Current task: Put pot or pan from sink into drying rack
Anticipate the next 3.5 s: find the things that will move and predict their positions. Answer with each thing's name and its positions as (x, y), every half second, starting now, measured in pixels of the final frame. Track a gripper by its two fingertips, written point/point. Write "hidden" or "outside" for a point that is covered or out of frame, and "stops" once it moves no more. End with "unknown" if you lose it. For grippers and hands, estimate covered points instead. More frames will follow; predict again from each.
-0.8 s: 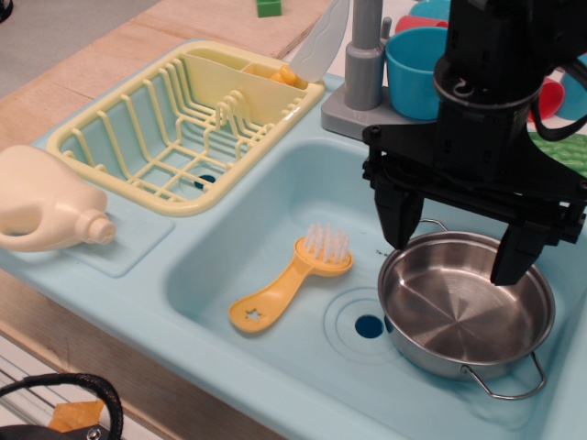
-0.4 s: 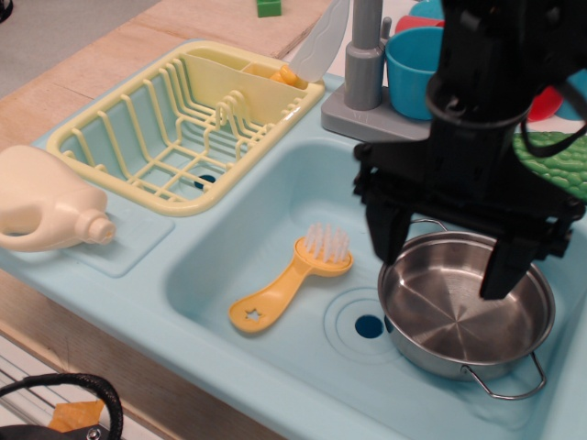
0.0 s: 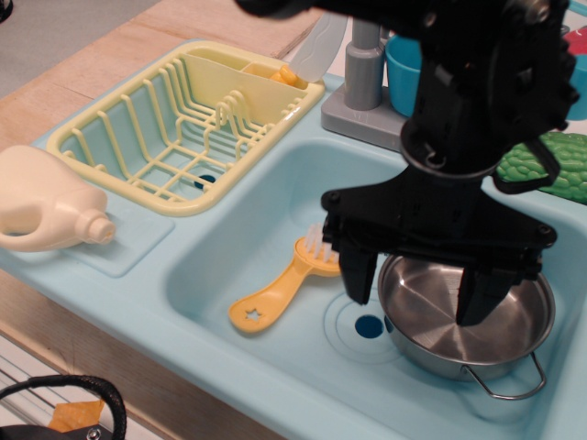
stainless steel pot: (466, 305) (466, 305) (466, 305) (467, 306) (471, 326) (381, 240) (292, 153) (203, 67)
black robot gripper: (360, 303)/(465, 324) (356, 319)/(457, 332) (351, 335)/(449, 340) (370, 346)/(421, 346) (378, 342)/(401, 339) (293, 259)/(315, 256) (209, 175)/(229, 174) (124, 92)/(143, 91)

